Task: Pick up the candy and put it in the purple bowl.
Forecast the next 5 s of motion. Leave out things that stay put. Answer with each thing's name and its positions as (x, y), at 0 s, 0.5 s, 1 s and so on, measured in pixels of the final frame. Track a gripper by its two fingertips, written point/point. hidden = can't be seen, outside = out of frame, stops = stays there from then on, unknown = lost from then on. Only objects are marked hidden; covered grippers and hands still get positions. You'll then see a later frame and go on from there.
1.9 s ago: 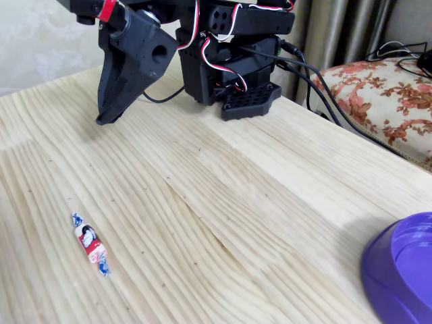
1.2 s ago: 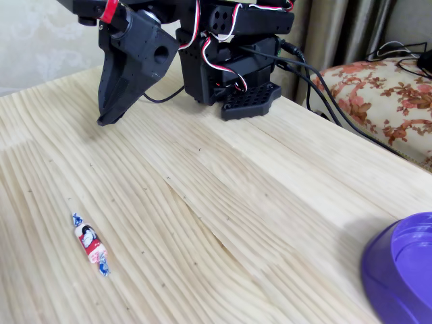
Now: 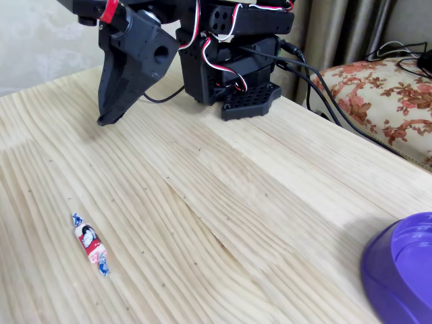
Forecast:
black gripper: (100, 120)/(99, 124) (100, 121)/(100, 125) (101, 121)/(100, 125) (101, 121)/(101, 125) (102, 121)/(101, 125) (99, 118)/(99, 123) (86, 102)/(86, 108) (74, 86)/(73, 94) (51, 124)/(55, 134) (64, 191)/(71, 200) (70, 225)/(86, 229)

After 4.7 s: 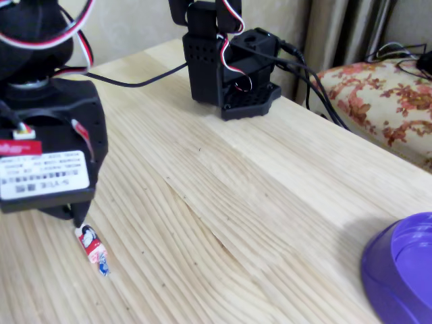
black gripper: (70, 217)/(78, 227) (70, 230)/(92, 231) (70, 241)/(103, 235) (70, 246)/(103, 238) (70, 252)/(103, 242) (73, 254)/(102, 246) (80, 256)/(101, 251) (85, 257)/(99, 254) outside outside outside

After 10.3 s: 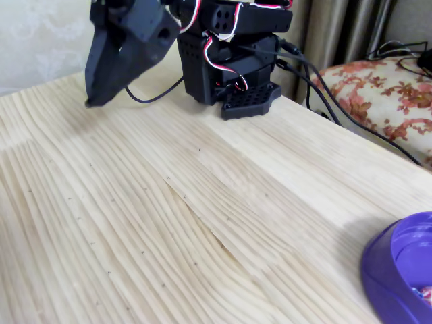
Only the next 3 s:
black gripper: (88, 101)/(88, 106) (92, 110)/(91, 114) (96, 119)/(95, 123) (97, 122)/(97, 126) stops

